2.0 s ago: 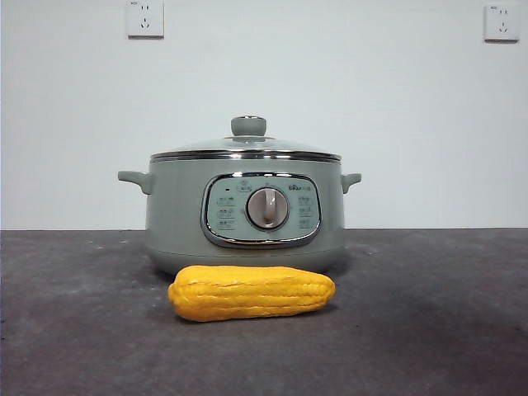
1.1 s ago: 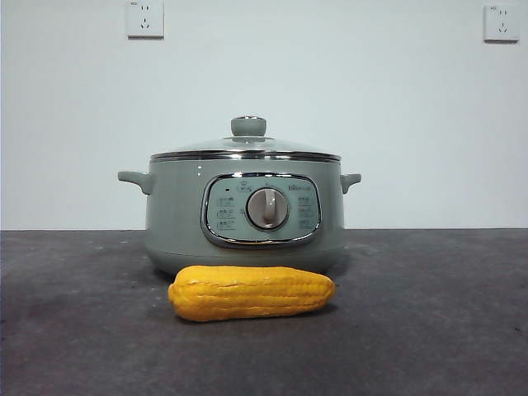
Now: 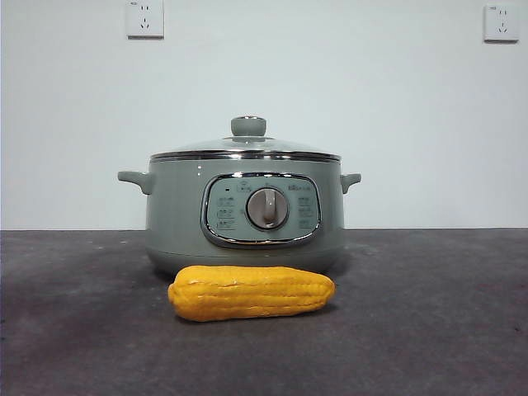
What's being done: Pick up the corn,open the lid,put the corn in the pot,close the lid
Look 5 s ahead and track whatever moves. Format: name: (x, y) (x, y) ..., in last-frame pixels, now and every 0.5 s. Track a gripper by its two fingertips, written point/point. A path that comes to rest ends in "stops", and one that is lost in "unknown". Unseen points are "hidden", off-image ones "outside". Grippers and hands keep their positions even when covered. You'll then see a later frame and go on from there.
yellow corn cob: (251, 293) (251, 293) (251, 293) (252, 292) (264, 299) (324, 2) hidden hidden hidden hidden hidden
left gripper: outside outside outside outside outside outside (169, 38)/(207, 25) (214, 99)/(258, 93) (221, 126)/(264, 123) (227, 135)/(270, 131) (236, 130)/(262, 126)
right gripper: outside (348, 63)/(376, 113) (268, 206)/(306, 210) (245, 299)/(285, 288) (274, 322)/(302, 303) (318, 8)/(346, 0) outside outside outside outside outside

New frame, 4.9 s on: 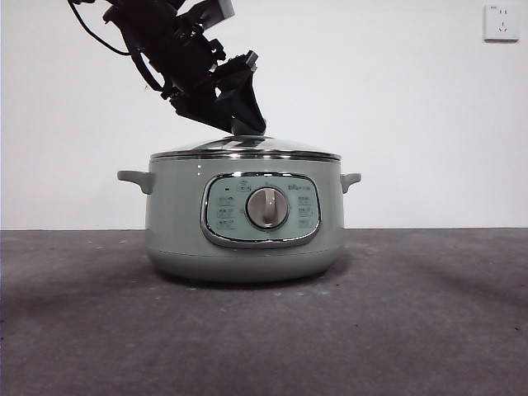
yellow corn cob: hidden hidden hidden (271, 15) (272, 85) (257, 163) hidden hidden hidden hidden hidden
left gripper: (237, 133)/(263, 130) (233, 118)/(259, 115) outside outside outside outside outside outside outside outside outside
right gripper: outside outside outside (266, 23)/(300, 21) (268, 92)/(296, 90) (258, 170)/(280, 168) (256, 195)/(277, 193) (252, 211)/(273, 209) (241, 213)/(276, 212) (230, 174)/(282, 178) (244, 60)/(295, 73)

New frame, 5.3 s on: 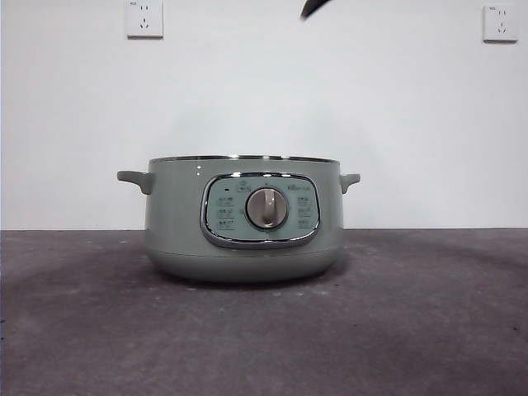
glass pot lid with knob: hidden hidden (171, 15) (218, 68) (230, 118) (235, 133) (239, 140) (245, 144) stops
left gripper: outside outside outside (207, 41)/(239, 37) (220, 94)/(249, 91) (226, 115)/(253, 111) (230, 127)/(258, 123) (236, 133)/(263, 130) (231, 135)/(262, 132) (198, 65)/(241, 40) outside

